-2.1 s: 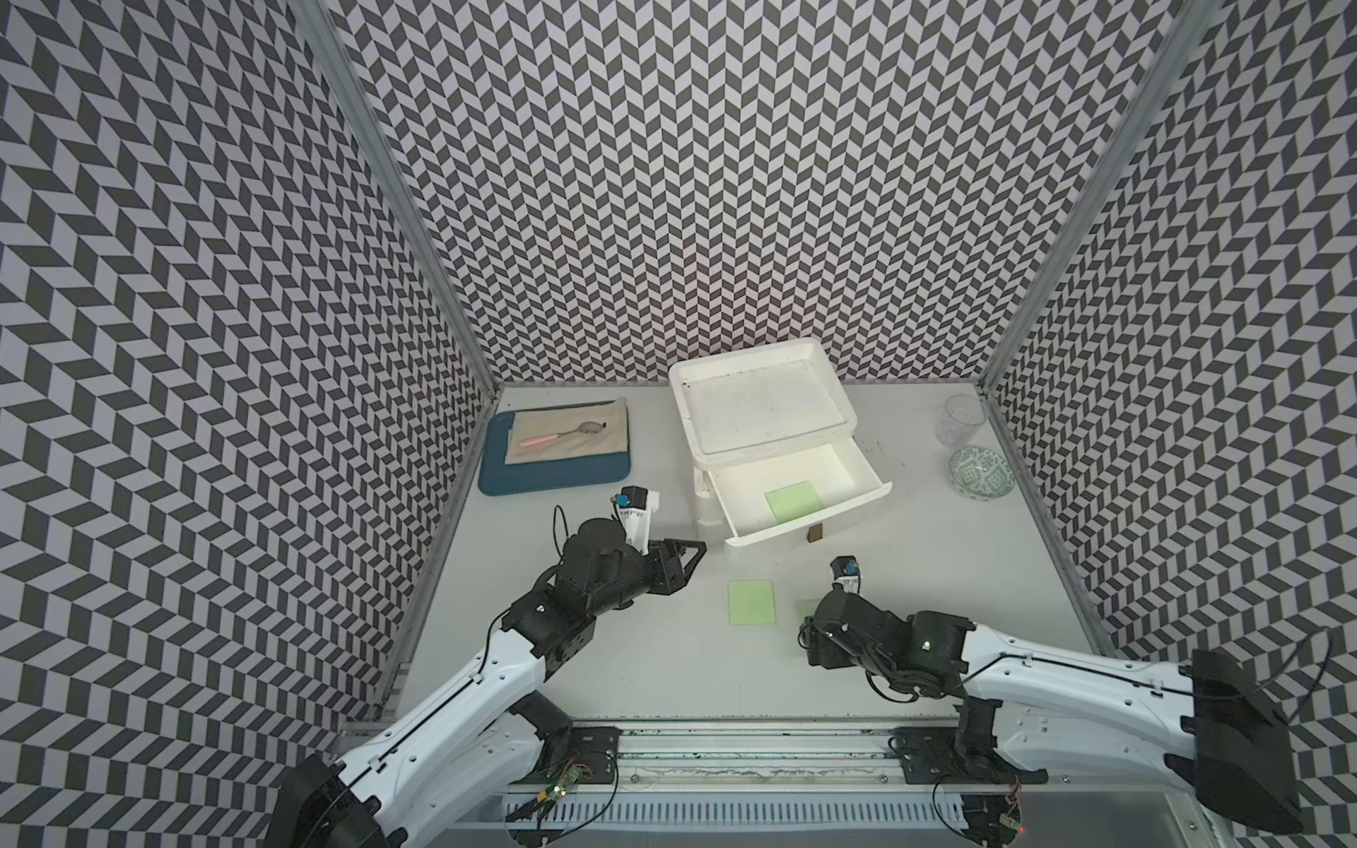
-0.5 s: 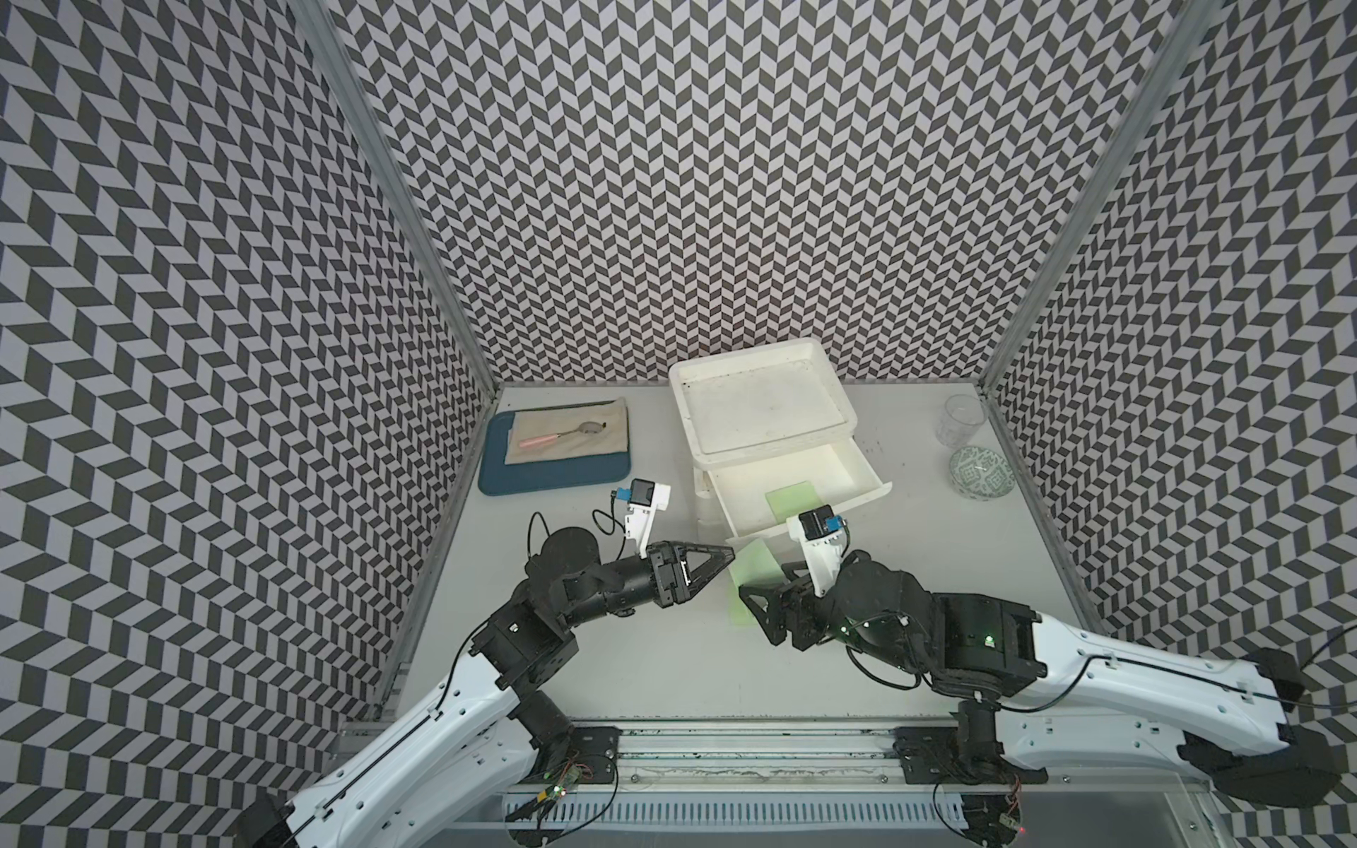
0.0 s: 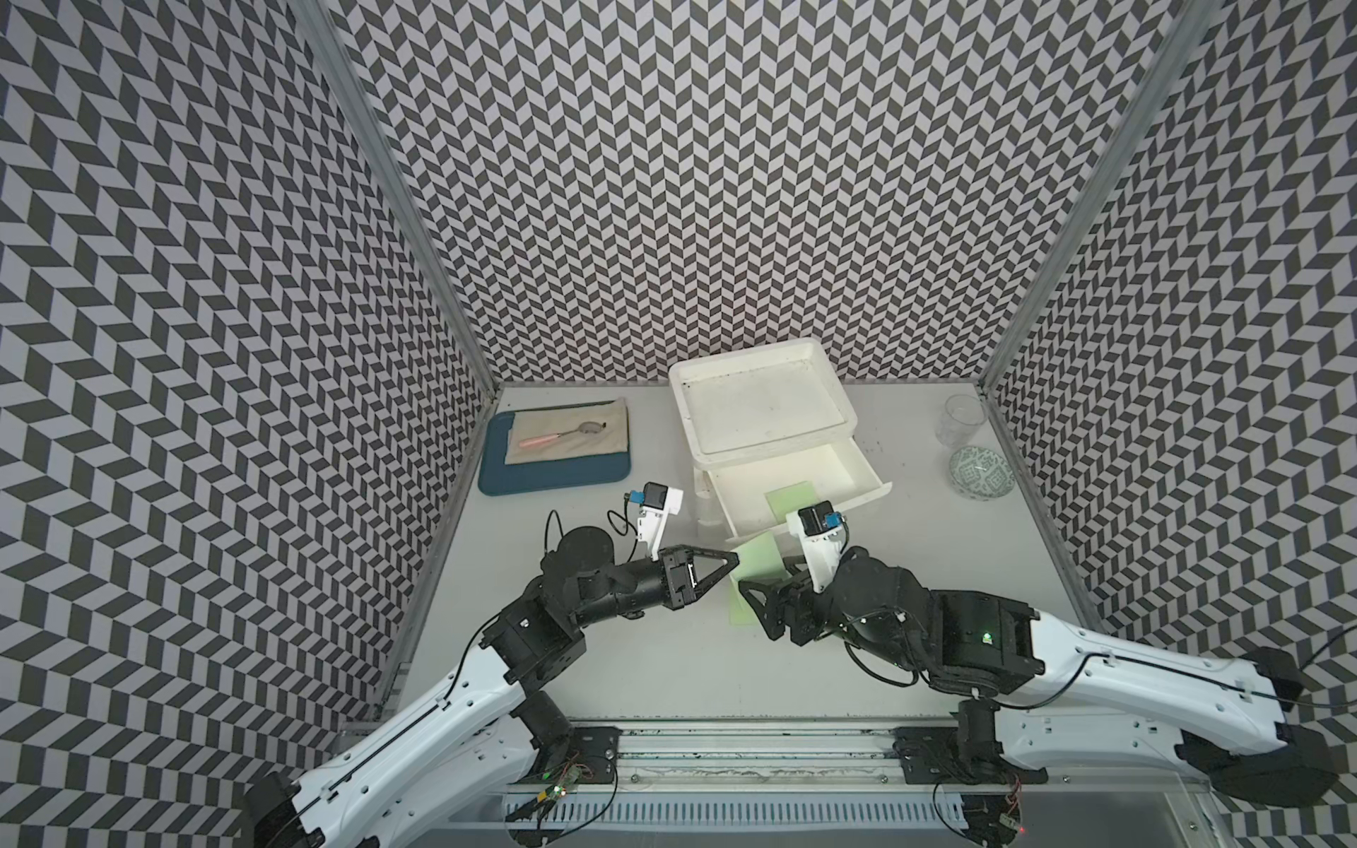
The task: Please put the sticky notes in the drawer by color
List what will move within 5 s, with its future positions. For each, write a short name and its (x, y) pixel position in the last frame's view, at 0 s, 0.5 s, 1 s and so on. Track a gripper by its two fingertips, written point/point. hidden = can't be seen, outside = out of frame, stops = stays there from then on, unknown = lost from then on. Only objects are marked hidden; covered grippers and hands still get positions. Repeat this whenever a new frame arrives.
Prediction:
green sticky note: (759, 562) (759, 521) (769, 487) (782, 482) (791, 495) stops
robot's left gripper: (736, 559)/(738, 559) (732, 522)/(733, 522) (745, 469)/(746, 469) (770, 462)/(771, 462) (762, 459)/(788, 455) (672, 500)/(704, 497) (636, 551)/(669, 546) (631, 556)/(665, 556) (629, 554)/(663, 555) (635, 558)/(668, 558) (664, 579)/(685, 579)
robot's right gripper: (741, 585)/(783, 563) (786, 534)/(828, 521) (810, 502)/(841, 496) (819, 520)/(850, 515) (819, 538)/(850, 531) (767, 627)/(809, 609) (727, 624)/(781, 613) (721, 618)/(775, 608) (723, 616)/(764, 608) (735, 641)/(772, 629) (736, 638)/(772, 623)

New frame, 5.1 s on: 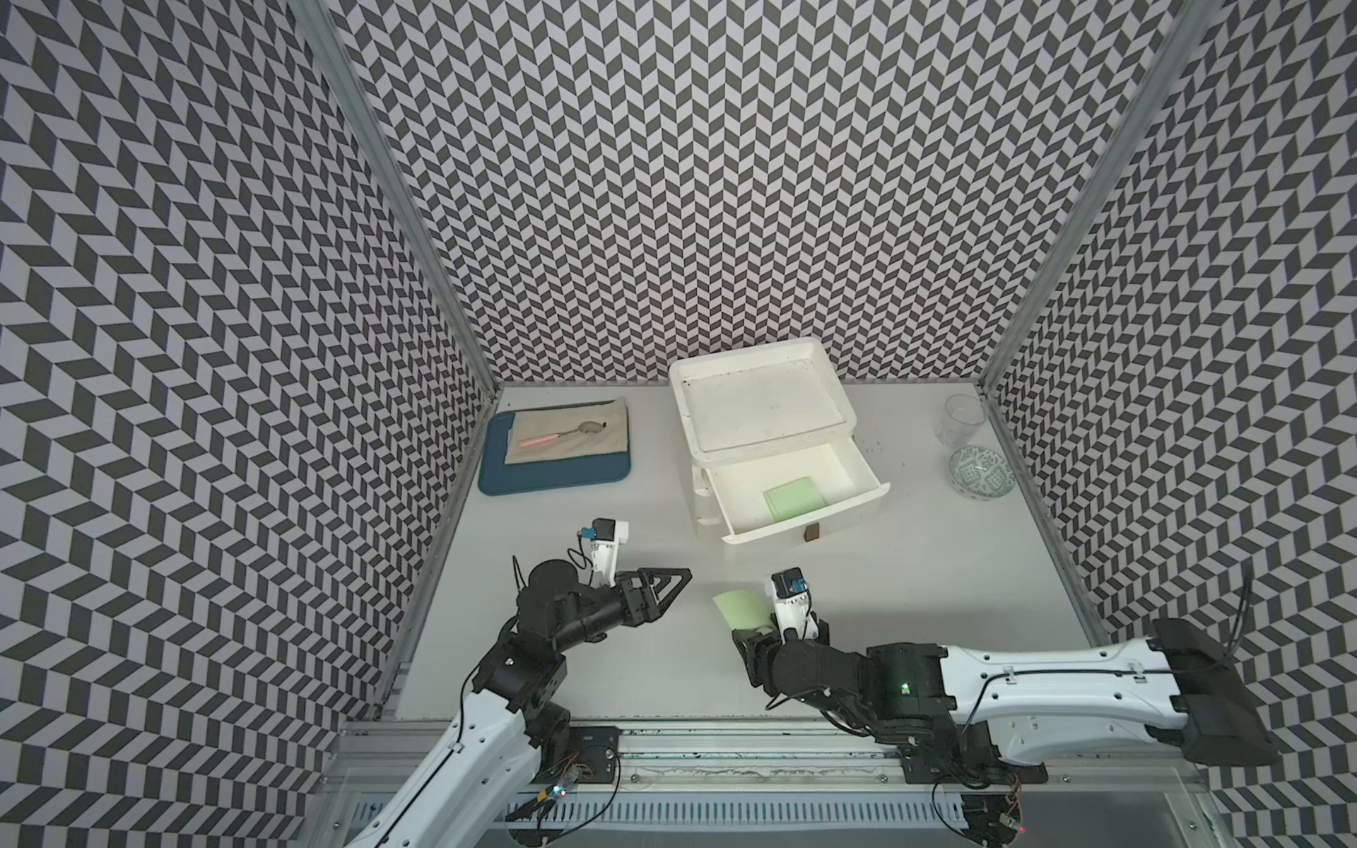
green sticky note: (744, 611) (742, 566) (794, 524) (816, 499) (807, 493) (784, 479) (761, 464) (768, 464) (775, 464) (782, 464) (780, 479)
robot's left gripper: (670, 575)/(690, 574) (682, 528)/(700, 528) (722, 516)/(736, 515) (777, 488)/(792, 489) (796, 472)/(797, 472) (740, 438)/(741, 438) (744, 442)/(745, 442) (757, 443)/(758, 443) (766, 449)/(769, 449) (723, 454)/(734, 451) (705, 430)/(723, 425)
robot's right gripper: (734, 635)/(771, 619) (736, 593)/(773, 577) (787, 550)/(829, 537) (799, 527)/(843, 513) (794, 515)/(845, 499) (821, 458)/(869, 443) (823, 469)/(828, 470) (825, 487)/(819, 481) (811, 482)/(810, 482) (803, 473)/(804, 473) (811, 468)/(825, 468)

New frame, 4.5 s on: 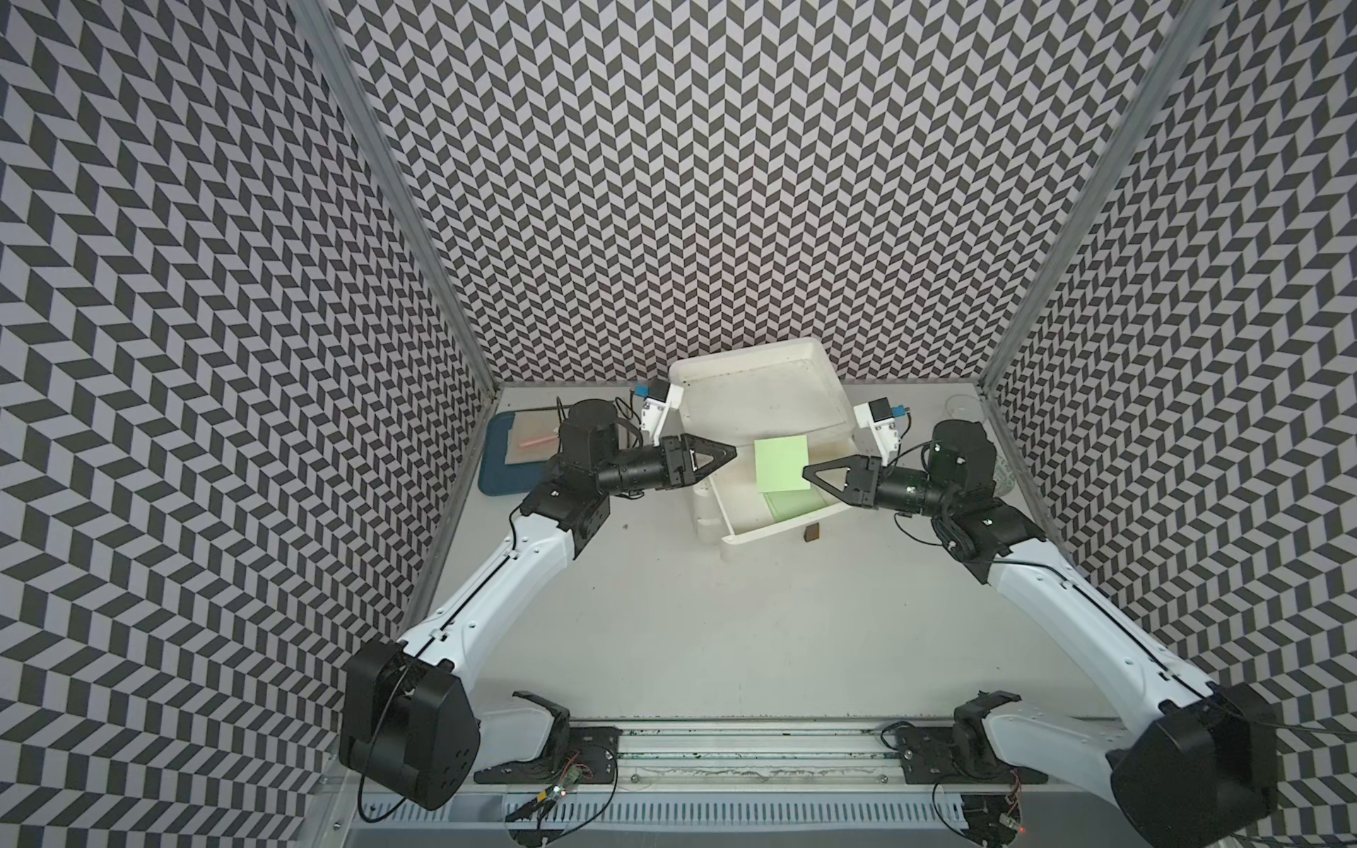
green sticky note: (795, 500) (795, 500) (795, 500) (795, 500) (793, 498) (787, 494) (777, 479) (772, 471) (772, 471) (770, 464) hidden
green sticky note: (782, 464) (780, 479) (778, 494) (775, 502) (772, 501) (765, 496) (757, 481) (753, 473) (753, 473) (751, 466) hidden
white drawer with brown handle: (793, 490) (793, 490) (793, 490) (792, 490) (789, 490) (778, 488) (774, 478) (772, 473) (772, 473) (771, 466) (768, 454)
robot's left gripper: (723, 454)/(734, 451) (705, 430)/(723, 425) (665, 417)/(690, 411) (675, 424)/(699, 419) stops
robot's right gripper: (803, 473)/(804, 473) (811, 468)/(825, 468) (810, 539)/(830, 534) (810, 553)/(832, 549) (795, 545)/(813, 541) (793, 533)/(798, 532) (778, 494)/(783, 493) (771, 482)/(778, 480) (786, 520)/(796, 517) (771, 499)/(782, 497) (761, 470)/(772, 468)

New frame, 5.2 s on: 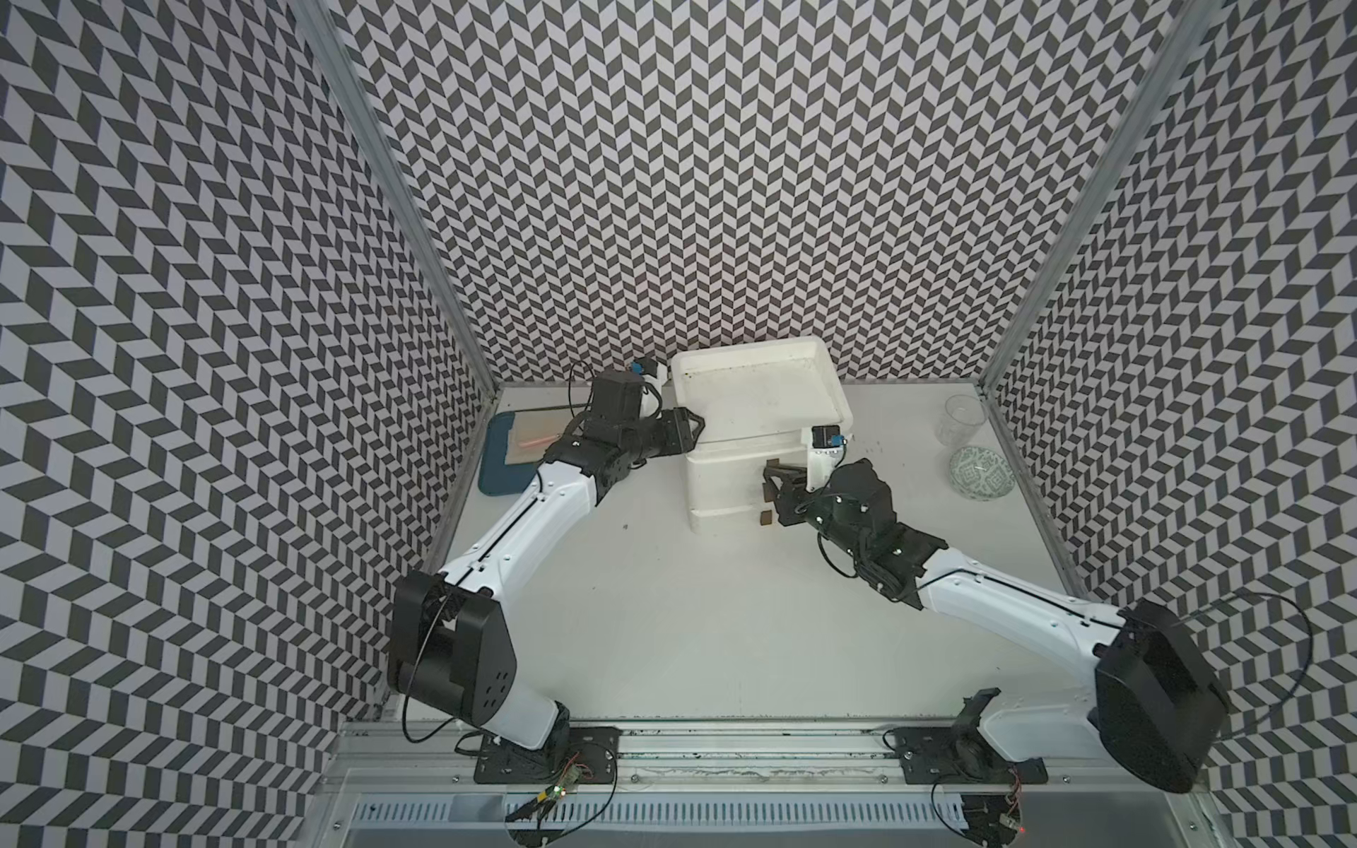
robot's left gripper: (682, 427)/(705, 423) (646, 405)/(676, 402) (532, 465)/(585, 439) (492, 518)/(542, 488) (520, 495)/(571, 481) (542, 481)/(593, 478) stops
robot's right gripper: (764, 470)/(777, 469) (808, 472)/(849, 465) (911, 429)/(968, 446) (925, 462)/(980, 477) (904, 488)/(958, 495) (890, 487)/(945, 487) stops

